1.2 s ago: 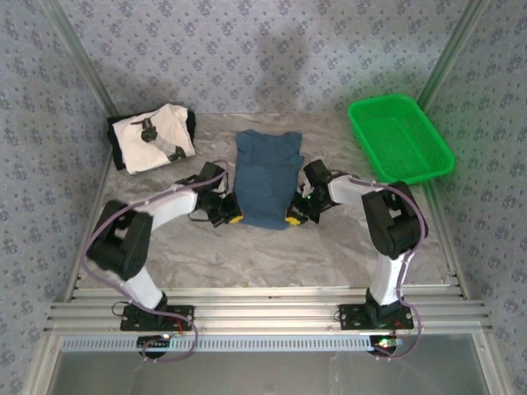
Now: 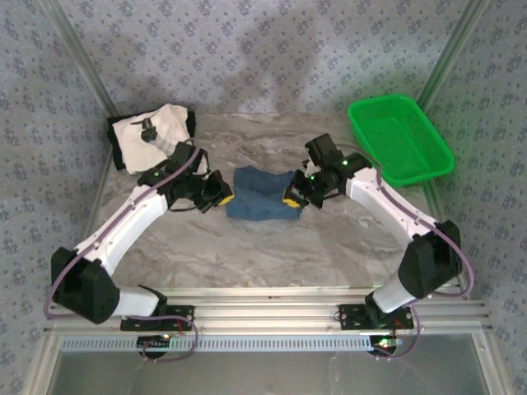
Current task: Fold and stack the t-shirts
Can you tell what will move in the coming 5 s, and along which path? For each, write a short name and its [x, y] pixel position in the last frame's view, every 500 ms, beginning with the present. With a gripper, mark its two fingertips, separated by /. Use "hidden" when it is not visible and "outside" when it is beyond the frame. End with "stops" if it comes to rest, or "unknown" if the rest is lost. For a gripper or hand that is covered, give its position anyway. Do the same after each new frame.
blue t-shirt: [263, 194] [266, 194] [268, 193] [268, 193] [268, 192] [268, 192] [268, 192] [268, 192] [267, 191] [260, 188] [244, 172]
left gripper: [233, 195]/[231, 197] [240, 174]/[239, 177] [246, 170]/[244, 174] [236, 178]/[226, 188] [226, 185]/[209, 201] [216, 193]/[192, 214] [238, 184]/[220, 201] [249, 180]/[232, 194] [247, 184]/[235, 192] [246, 173]/[241, 177] [234, 154]/[232, 156]
right gripper: [282, 199]/[284, 202] [290, 184]/[291, 185] [293, 176]/[297, 182] [304, 187]/[313, 194] [314, 197]/[329, 207] [324, 207]/[345, 220] [304, 201]/[324, 212] [285, 188]/[302, 198] [281, 181]/[296, 192] [293, 172]/[309, 184] [299, 172]/[316, 182]

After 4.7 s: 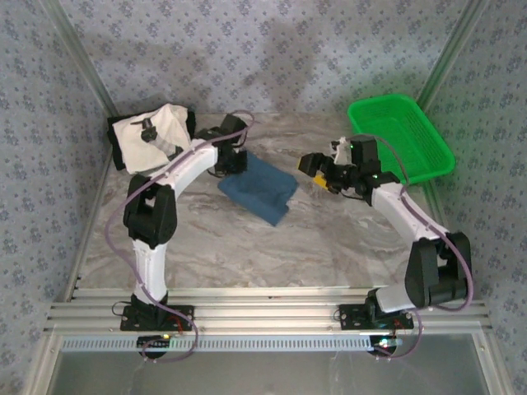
blue t-shirt: [258, 187] [234, 163] [211, 139] [191, 126] [177, 129] [163, 133] stops
left gripper: [245, 169]/[243, 170] [226, 144]/[224, 146] [207, 119]/[205, 121] [187, 109]/[185, 111] [166, 121]/[164, 124] [145, 134]/[143, 137] [129, 129]/[120, 143] [121, 130]/[105, 151] [143, 177]/[121, 196] [174, 204]/[156, 215] [182, 202]/[165, 211]
right gripper: [298, 169]/[315, 180] [299, 173]/[317, 184] [301, 178]/[320, 188] [300, 182]/[320, 191] [298, 184]/[317, 192] [295, 186]/[314, 193] [293, 187]/[312, 194] [319, 191]/[338, 198] [360, 211]/[377, 219] [357, 210]/[371, 219] [348, 204]/[362, 212]

